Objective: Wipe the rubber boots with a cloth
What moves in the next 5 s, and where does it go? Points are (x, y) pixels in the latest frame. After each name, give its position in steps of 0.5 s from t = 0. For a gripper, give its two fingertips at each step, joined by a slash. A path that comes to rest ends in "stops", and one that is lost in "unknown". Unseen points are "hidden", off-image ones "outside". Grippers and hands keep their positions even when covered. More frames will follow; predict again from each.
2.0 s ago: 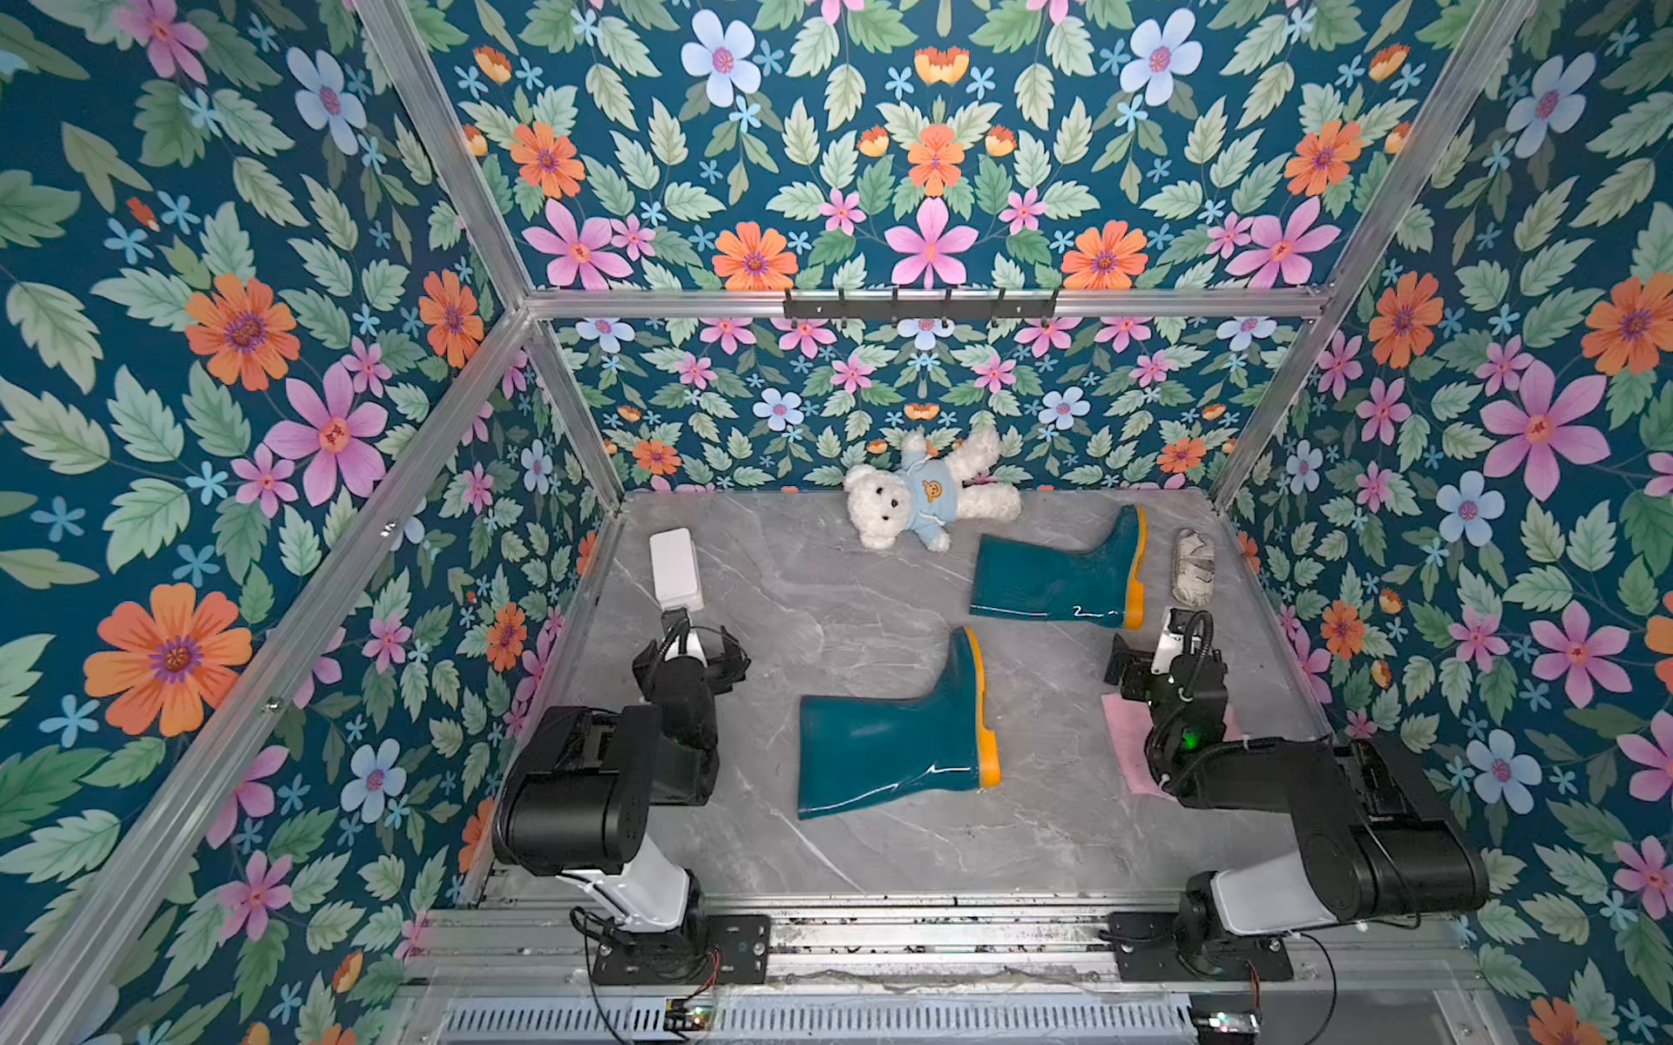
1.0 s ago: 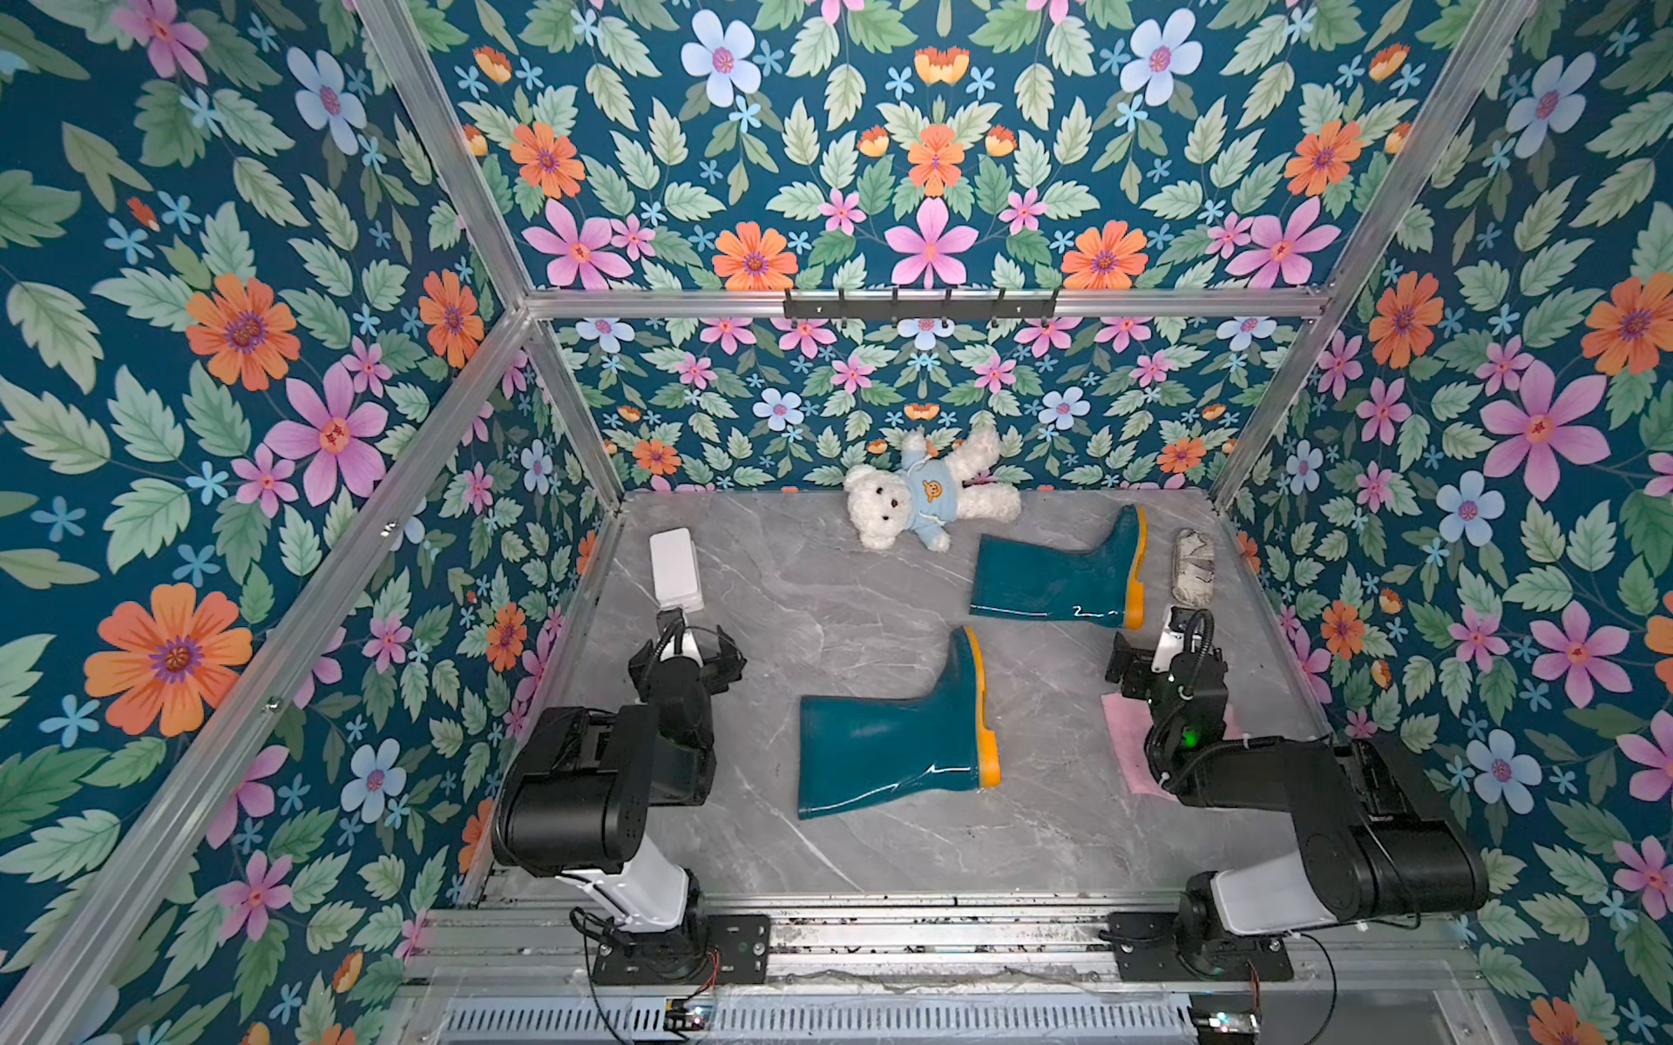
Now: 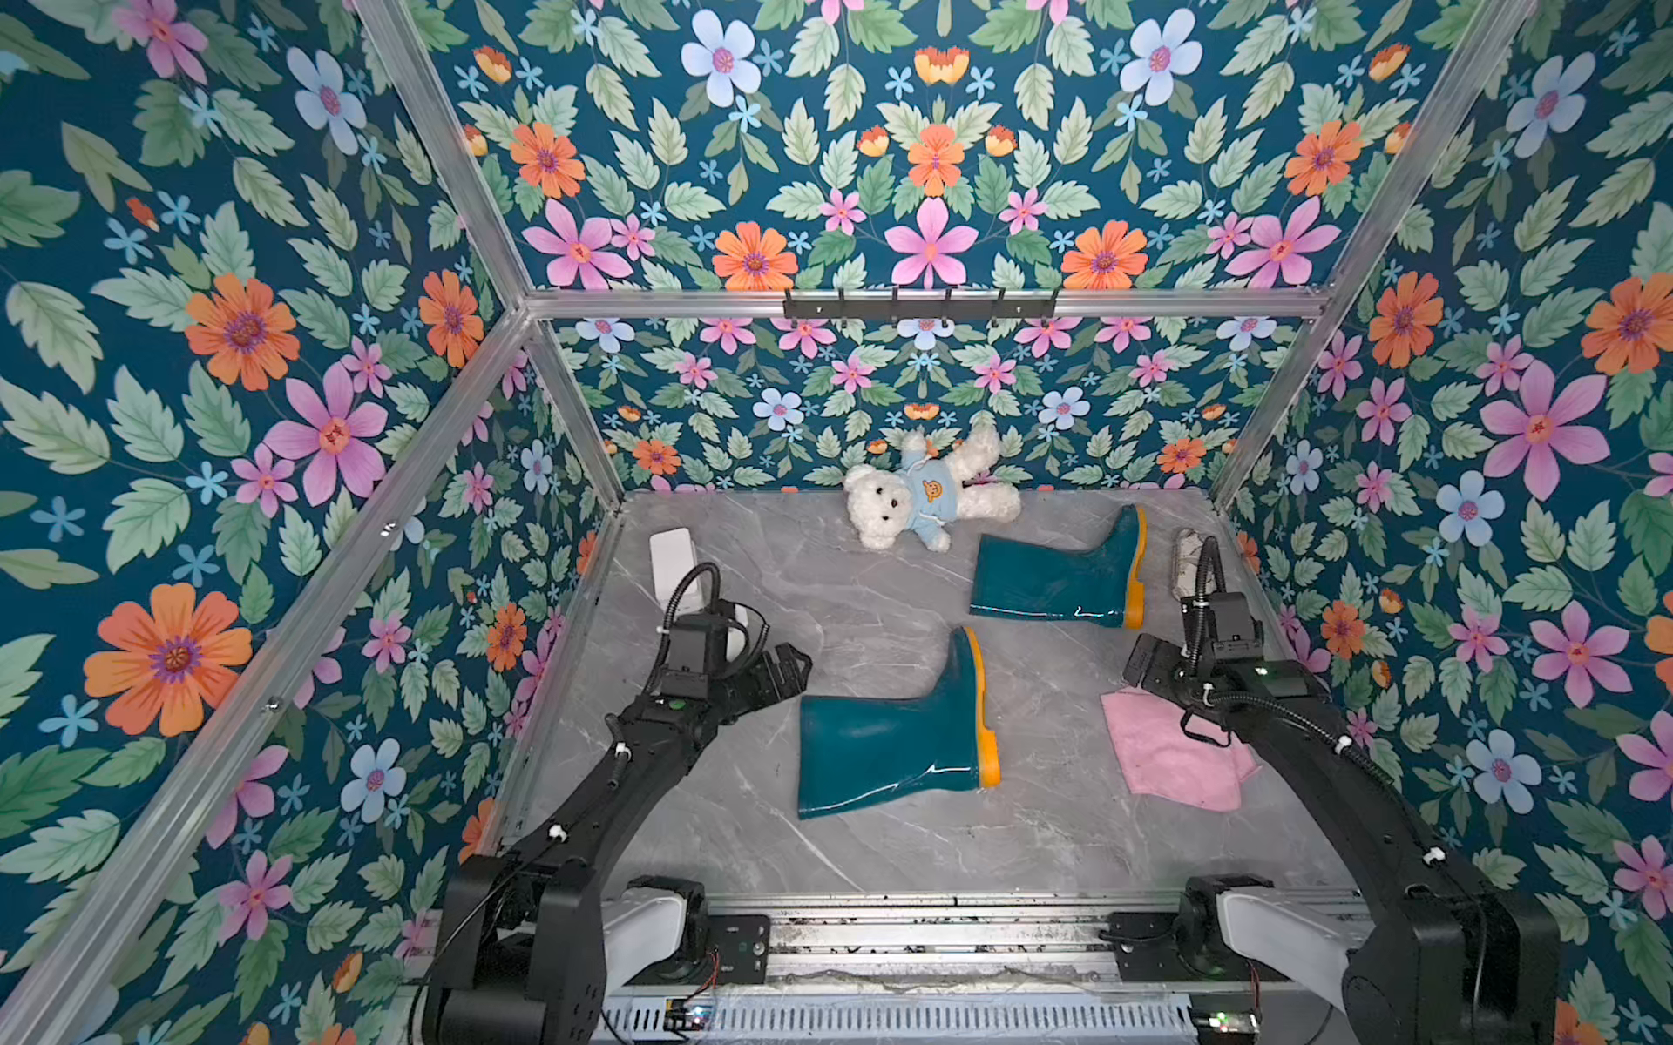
robot's left gripper: (761, 681)/(811, 661) (778, 763)/(823, 745) (791, 758)/(820, 747) (809, 752)/(823, 746) (819, 750)/(821, 750) (794, 764)/(813, 756) (806, 768)/(820, 762) stops
robot's right gripper: (1132, 663)/(1200, 693) (1116, 692)/(1178, 725) (1112, 695)/(1172, 729) (1111, 698)/(1172, 733) (1112, 694)/(1173, 729) (1111, 691)/(1173, 727) (1110, 691)/(1172, 727) (1110, 692)/(1172, 728) (1110, 692)/(1171, 727) (1112, 700)/(1176, 734) (1124, 726)/(1183, 761)

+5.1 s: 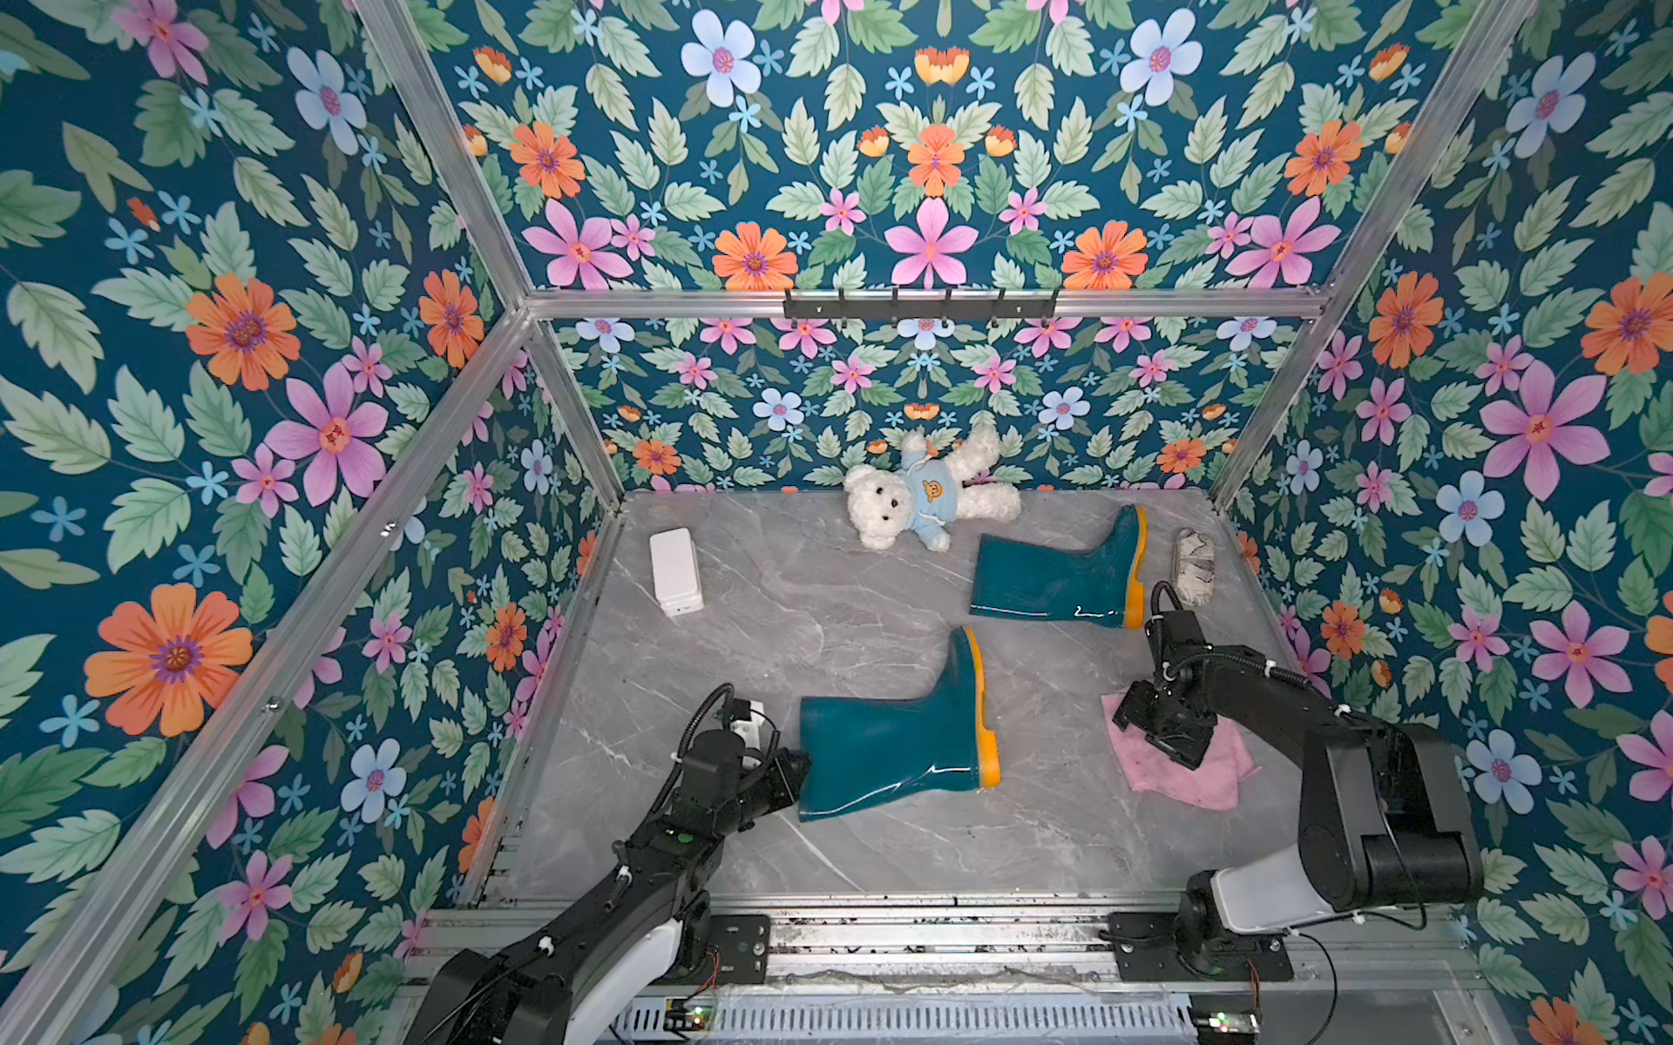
pink cloth: (1176, 747) (1111, 711) (954, 645) (835, 692) (898, 690) (962, 687) (910, 715) (857, 742) (916, 747) (839, 773) (840, 783)
robot's right gripper: (1126, 728)/(1172, 756) (1130, 730)/(1136, 733) (957, 654)/(962, 654) (821, 705)/(826, 704) (887, 714)/(892, 713) (980, 702)/(986, 701) (845, 734)/(851, 732) (866, 754)/(871, 752) (990, 740)/(996, 739) (843, 780)/(848, 778) (957, 770)/(962, 768)

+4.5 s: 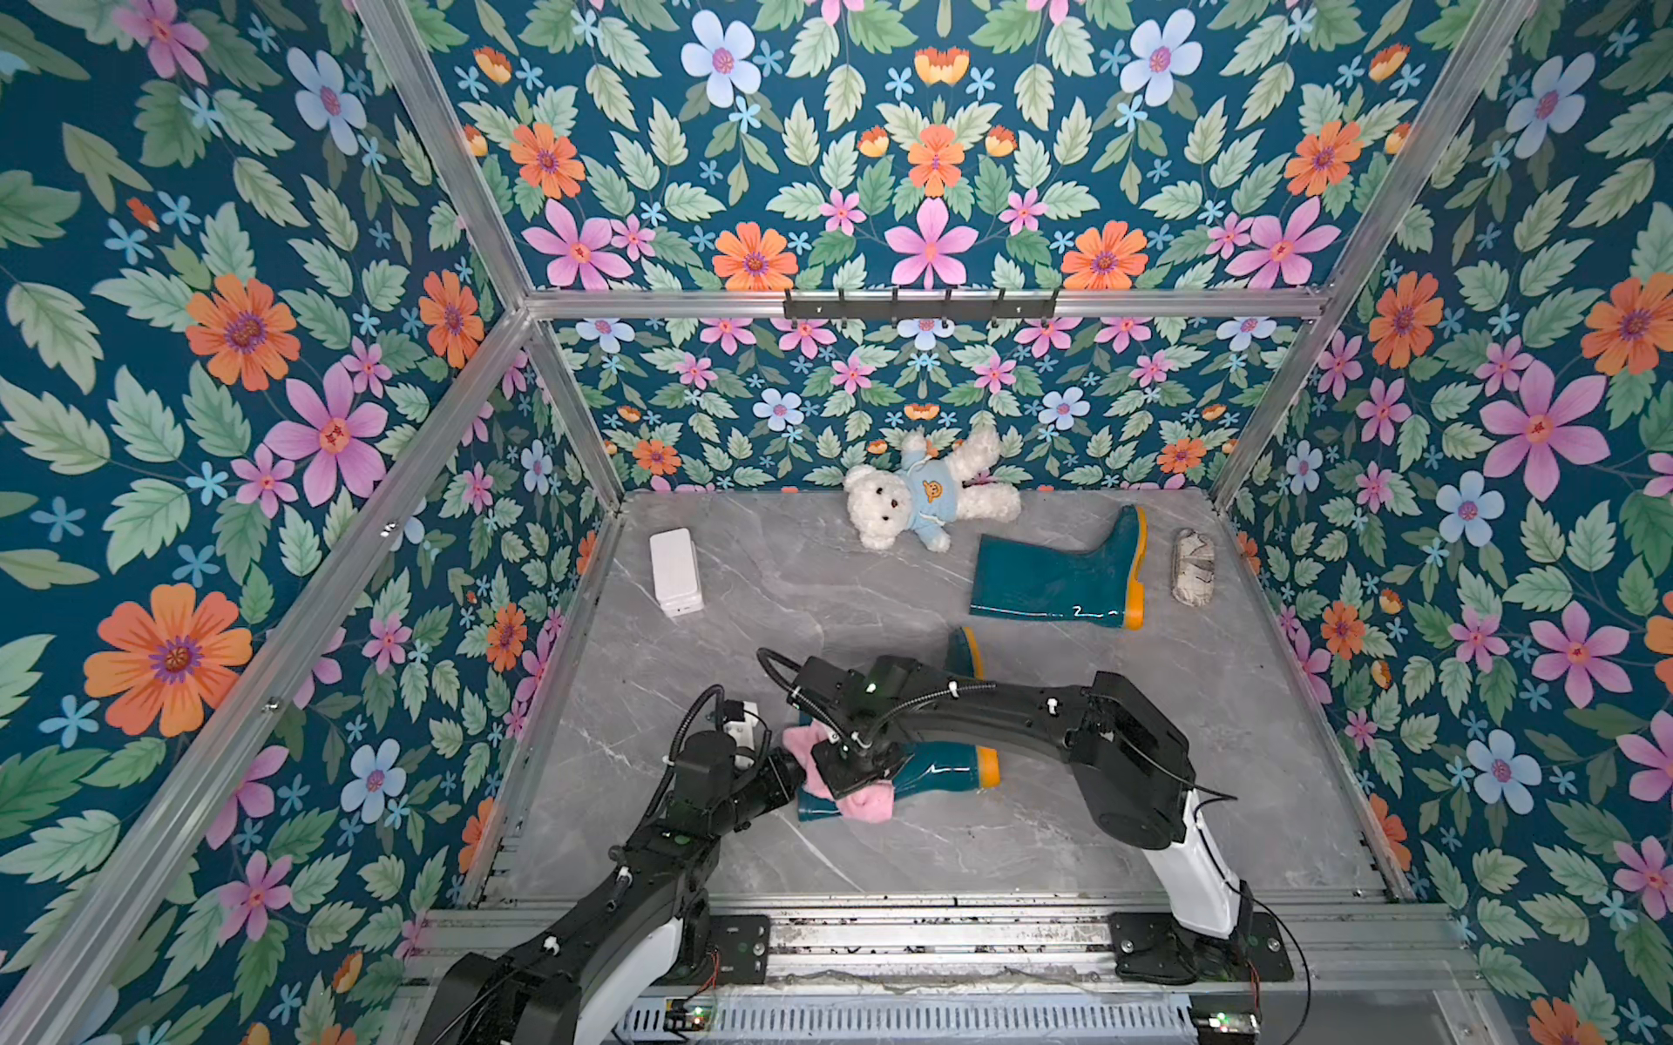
pink cloth: (839, 773) (840, 783) (841, 793) (861, 792) (908, 774) (955, 756) (951, 748) (934, 743) (941, 688) (940, 644) (944, 641)
robot's right gripper: (843, 780)/(848, 778) (957, 770)/(962, 768) (925, 761)/(930, 759) (834, 816)/(839, 813) (961, 805)/(967, 803) (992, 770)/(998, 768) (873, 785)/(878, 782) (930, 761)/(935, 758) (952, 693)/(957, 691) (945, 640)/(950, 638) (954, 634)/(959, 632)

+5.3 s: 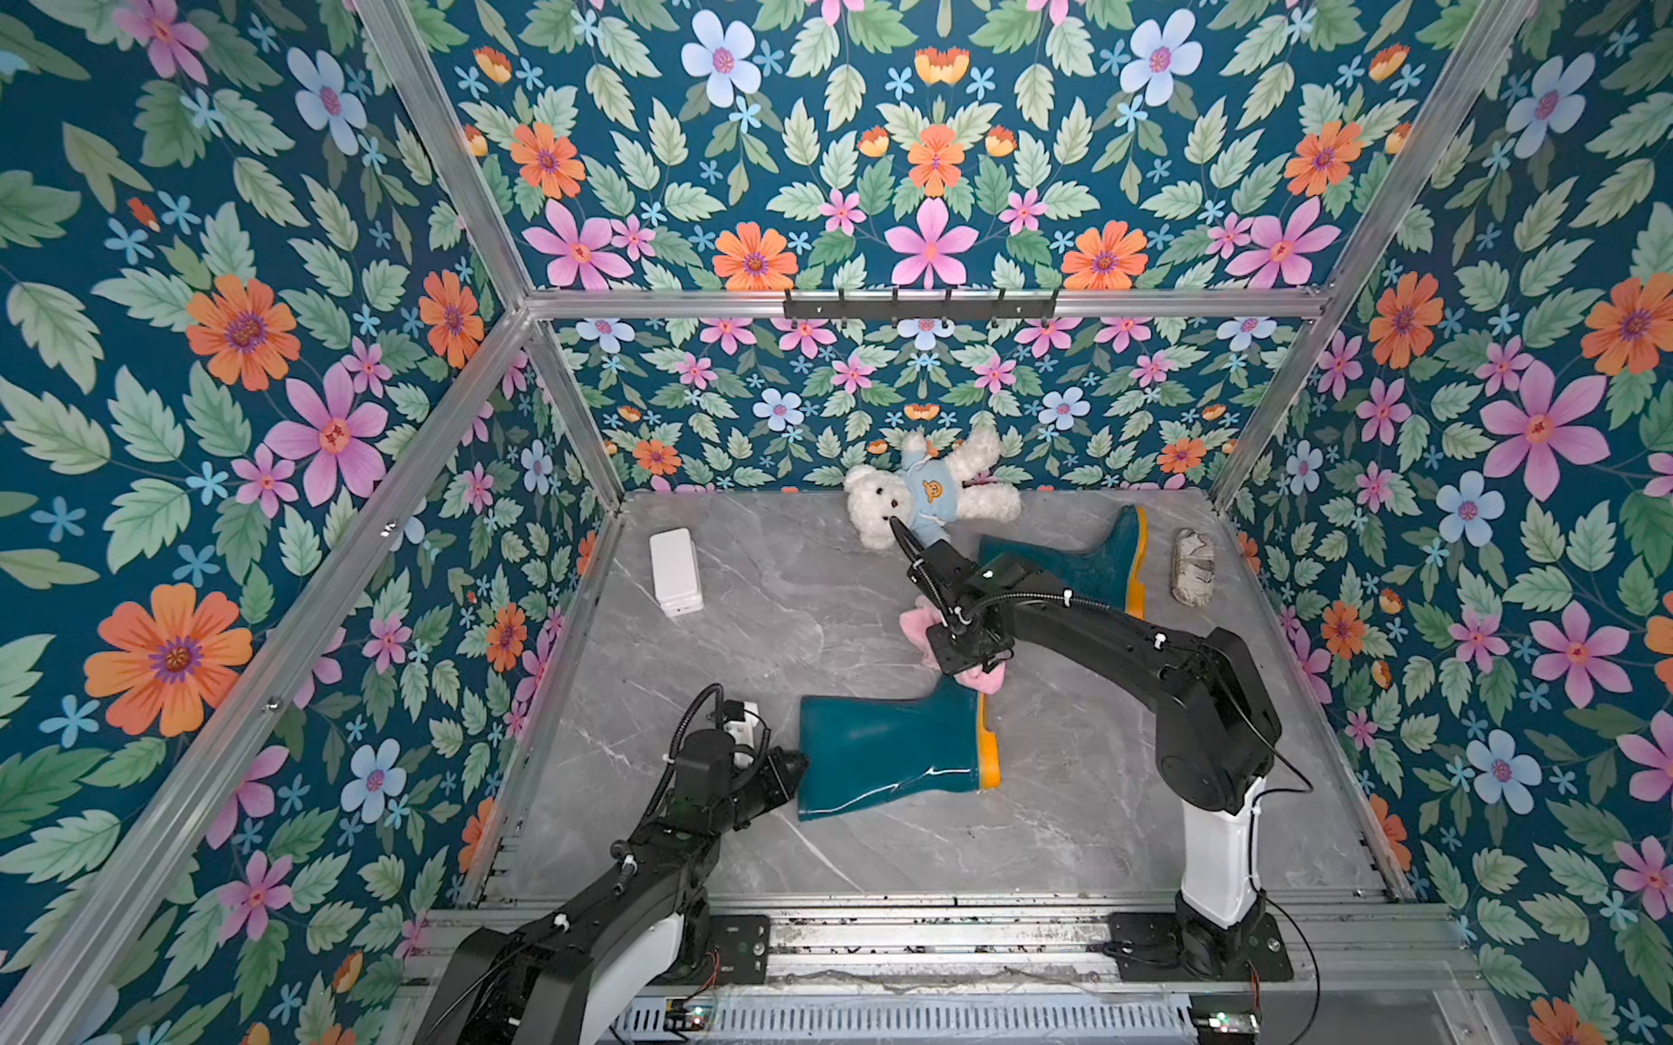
teal rubber boot with yellow sole: (902, 734) (902, 735) (902, 736) (898, 728) (870, 704) (825, 671) (847, 664) (912, 673) (938, 677) stops
pink cloth: (951, 651) (951, 700) (951, 750) (986, 738) (1036, 720) (1090, 710) (1115, 701) (1121, 693) (1119, 671) (1030, 627) (959, 606)
robot's left gripper: (804, 759)/(805, 759) (804, 760)/(805, 760) (804, 763)/(805, 763) (805, 752)/(806, 752) (800, 673)/(801, 673) (802, 628)/(802, 628) (970, 690)/(970, 690) (1034, 688)/(1057, 681) (938, 628)/(964, 622) (848, 686)/(870, 680) (846, 685)/(866, 679)
robot's right gripper: (962, 659)/(967, 657) (958, 722)/(963, 719) (952, 774)/(957, 771) (960, 785)/(966, 783) (1087, 707)/(1092, 708) (1105, 712)/(1111, 714) (1109, 711)/(1114, 713) (1116, 705)/(1121, 706) (1111, 681)/(1116, 683) (1030, 635)/(1035, 636) (959, 614)/(964, 615)

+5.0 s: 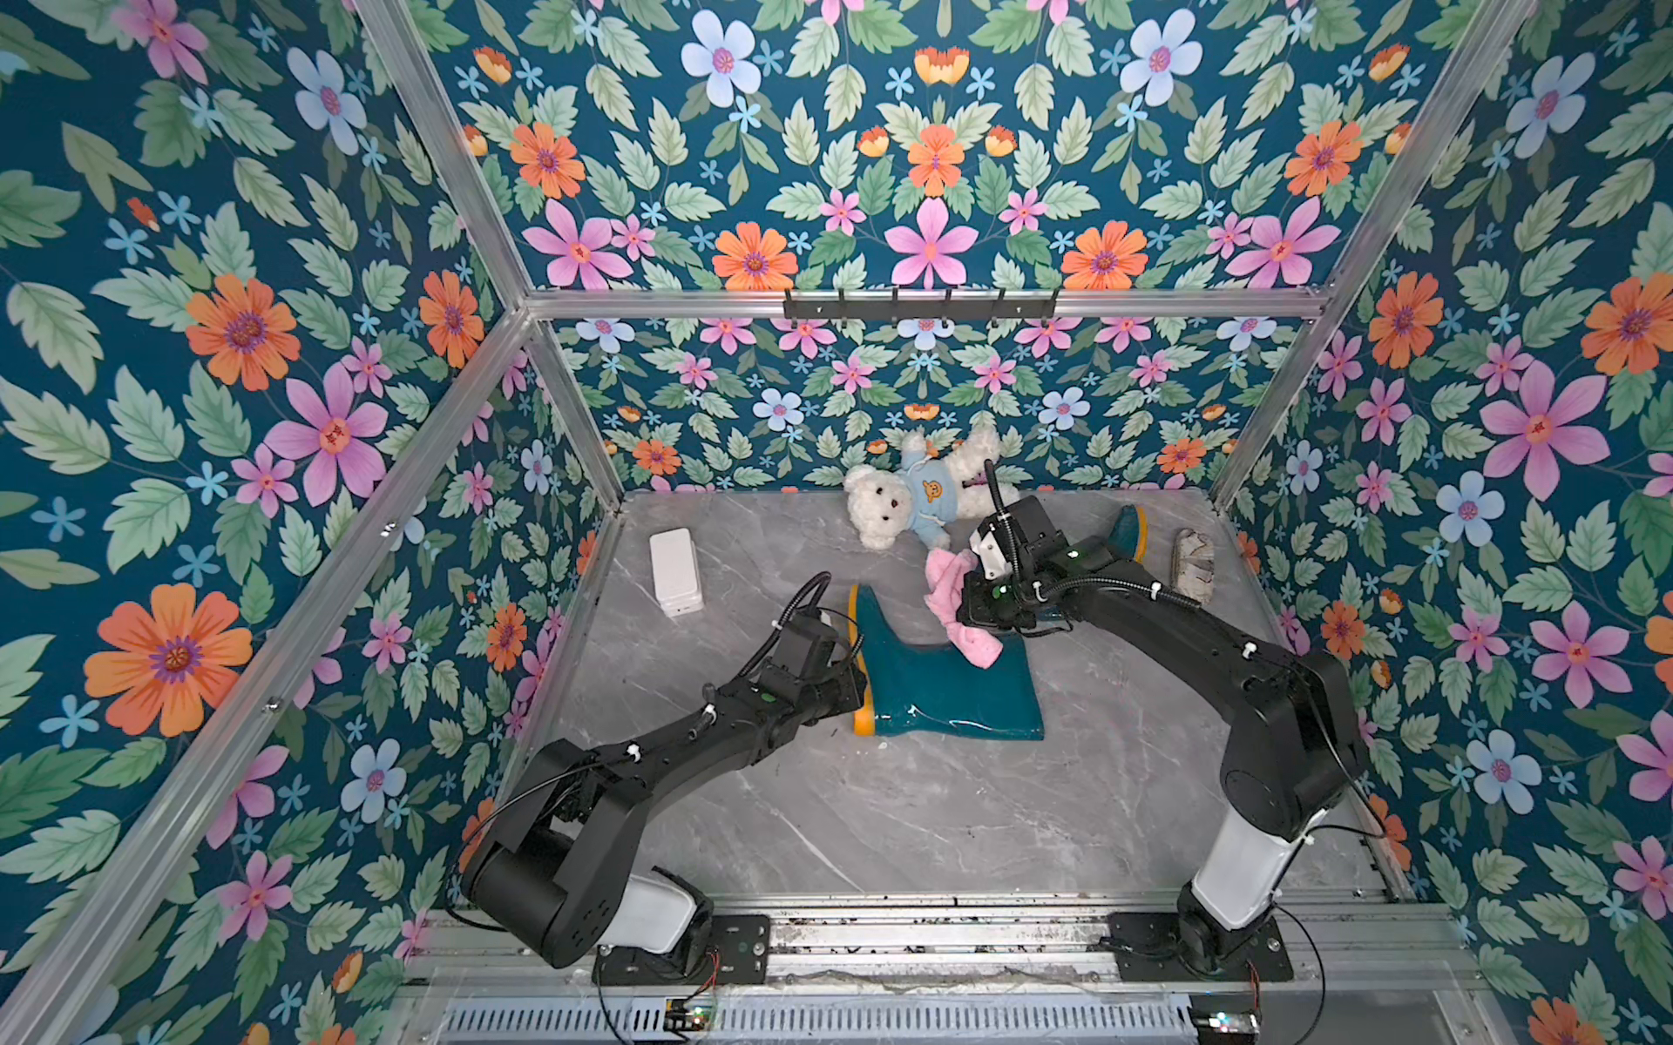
pink cloth: (959, 606) (943, 619) (926, 632) (910, 645) (1009, 671) (989, 634) (937, 667) (1019, 691) (970, 669) (928, 703) (1048, 715)
robot's right gripper: (959, 614)/(964, 615) (924, 605)/(928, 605) (885, 635)/(889, 635) (912, 660)/(916, 660) (1010, 682)/(1015, 683) (1021, 650)/(1026, 651) (910, 675)/(914, 675) (1036, 715)/(1041, 717) (957, 675)/(962, 676) (928, 712)/(933, 712) (1049, 731)/(1054, 733)

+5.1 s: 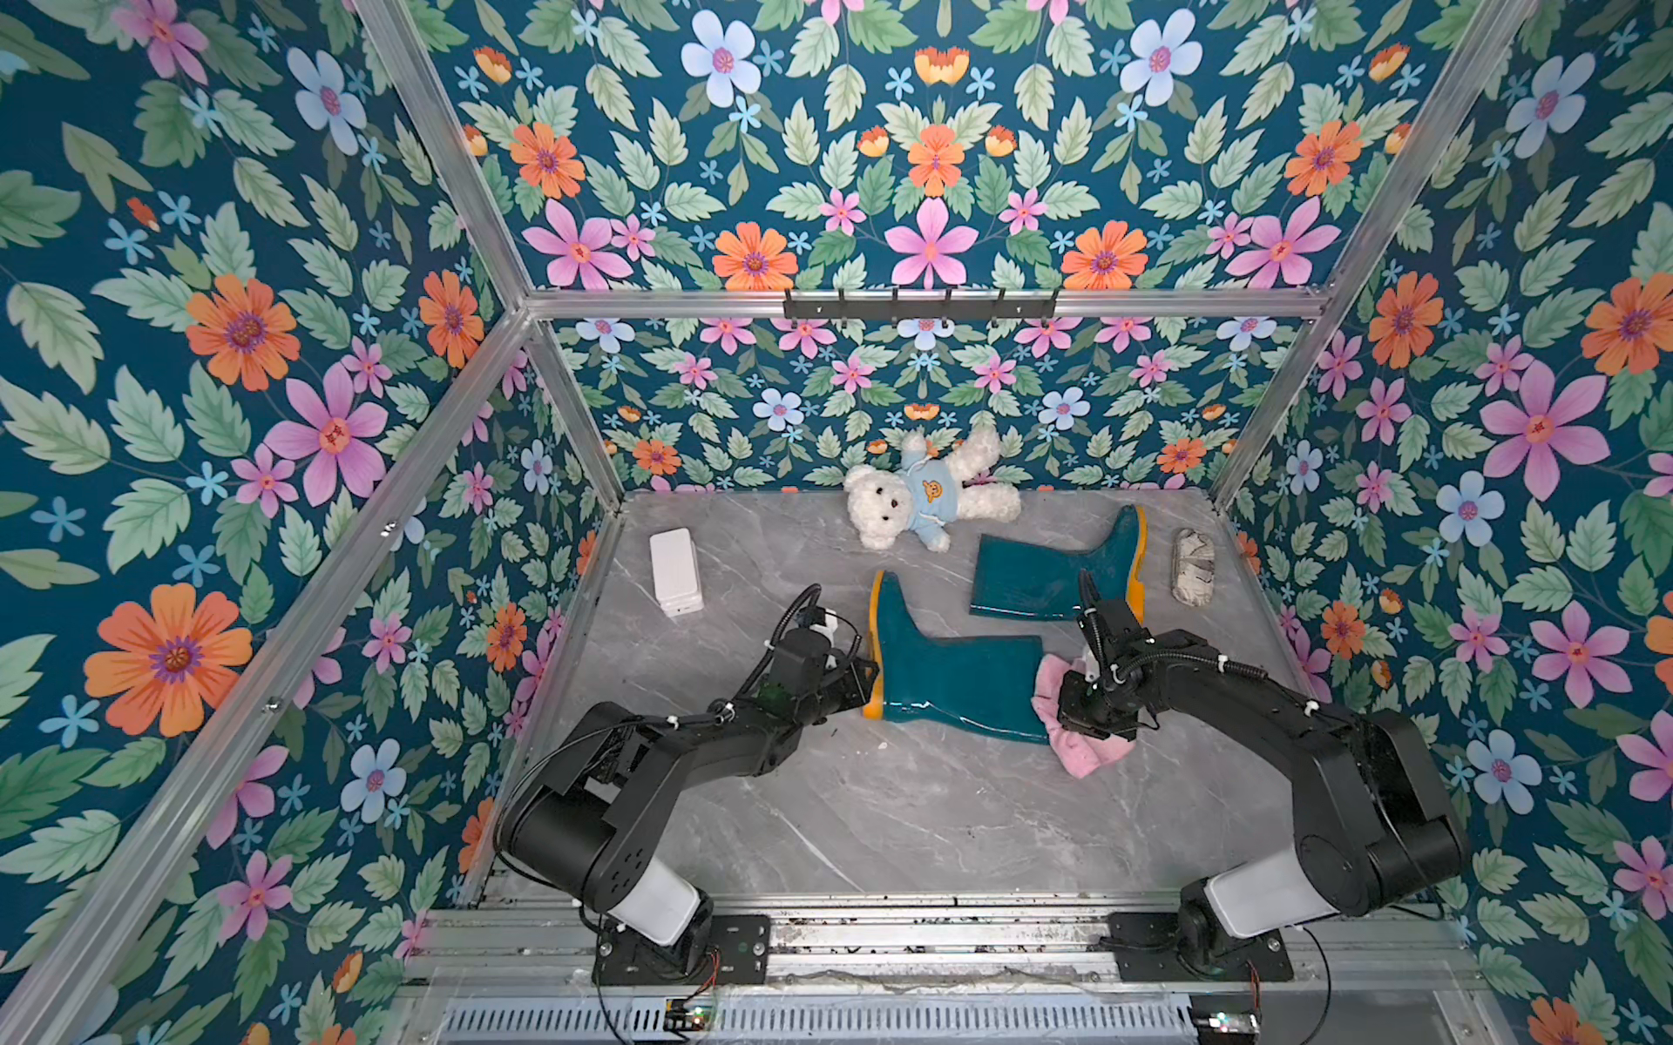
pink cloth: (1080, 718) (924, 707) (951, 726) (1044, 725) (977, 690) (922, 699) (910, 670) (902, 627) (904, 613) (900, 592) (894, 557)
robot's right gripper: (1064, 725)/(1069, 727) (905, 714)/(910, 713) (950, 745)/(955, 745) (1050, 743)/(1055, 745) (963, 699)/(968, 699) (904, 704)/(909, 704) (899, 672)/(904, 672) (892, 624)/(897, 624) (892, 610)/(896, 610) (883, 583)/(888, 584) (894, 548)/(898, 549)

